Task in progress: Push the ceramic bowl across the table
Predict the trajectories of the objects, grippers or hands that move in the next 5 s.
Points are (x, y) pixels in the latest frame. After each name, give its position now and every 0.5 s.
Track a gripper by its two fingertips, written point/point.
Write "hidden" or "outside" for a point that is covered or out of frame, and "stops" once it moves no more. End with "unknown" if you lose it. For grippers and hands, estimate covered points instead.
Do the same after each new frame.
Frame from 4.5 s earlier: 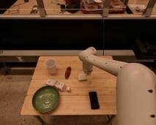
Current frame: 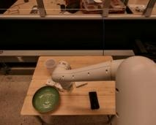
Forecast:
green ceramic bowl: (46, 99) (46, 99) (46, 99) (46, 99) (46, 99) (46, 99) (46, 99) (46, 99) (47, 99) (49, 99) (53, 98)
robot's right gripper: (70, 91)/(67, 88) (69, 91)/(66, 88) (69, 91)/(66, 88) (68, 89)/(65, 86) (62, 84)/(59, 81) (48, 84)/(44, 81) (46, 90)/(42, 88) (56, 95)/(52, 93) (56, 97)/(49, 93) (60, 95)/(56, 92) (65, 94)/(60, 91)

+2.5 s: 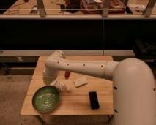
green ceramic bowl: (46, 99) (46, 99) (46, 99) (47, 99) (49, 99) (53, 98) (58, 98) (64, 97) (68, 98) (72, 98) (77, 98)
white labelled bottle: (58, 85) (58, 85) (58, 85) (58, 85) (58, 84) (59, 83) (60, 81) stops
robot's right gripper: (48, 84)/(44, 81) (46, 90)/(42, 88) (56, 95)/(52, 93) (56, 97)/(49, 93) (60, 95)/(56, 92) (65, 94)/(60, 91) (71, 94)/(67, 91) (76, 95)/(72, 92) (81, 95)/(77, 92) (82, 95)/(78, 92) (87, 97)/(83, 94)

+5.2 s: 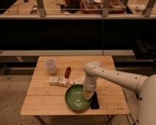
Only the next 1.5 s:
green ceramic bowl: (78, 98) (80, 98) (81, 98) (82, 98)
black smartphone: (94, 100) (95, 101) (97, 101) (97, 101)
robot's right gripper: (88, 100)/(84, 96) (88, 99)/(87, 98) (89, 98)/(88, 97) (90, 97)/(89, 96)

